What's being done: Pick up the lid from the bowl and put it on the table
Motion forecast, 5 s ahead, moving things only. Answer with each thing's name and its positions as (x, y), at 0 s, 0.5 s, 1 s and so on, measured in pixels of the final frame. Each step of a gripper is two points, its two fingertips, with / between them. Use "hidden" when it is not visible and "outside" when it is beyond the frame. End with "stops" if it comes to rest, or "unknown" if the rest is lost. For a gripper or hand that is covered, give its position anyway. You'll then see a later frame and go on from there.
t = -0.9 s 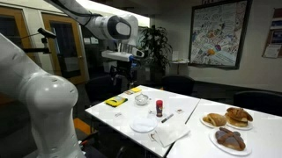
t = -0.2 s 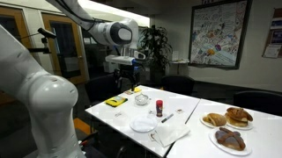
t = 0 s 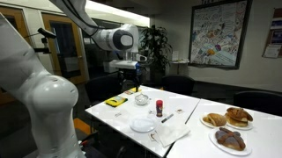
gripper: (137, 91)/(124, 89) (143, 92)/(132, 90) (144, 90)/(134, 88) (145, 91)/(135, 90) (144, 91)/(134, 90) (144, 93)/(134, 92) (146, 93)/(136, 93) (146, 93)/(136, 93) (144, 93)/(137, 93) (142, 94)/(140, 94) (142, 93)/(141, 93)

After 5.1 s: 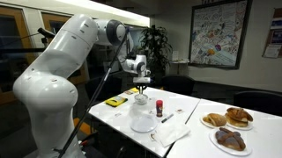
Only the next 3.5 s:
clear glass lid: (141, 96) (146, 94) (153, 97) (154, 101) (153, 105) (151, 106) (149, 107) (148, 107)
gripper: (142, 93)/(141, 93) (145, 90)/(144, 90) (154, 93)/(152, 93) (158, 98)/(156, 98) (155, 101)/(153, 100) (152, 102)/(151, 102) (149, 103)/(148, 103) (150, 103)/(146, 103)

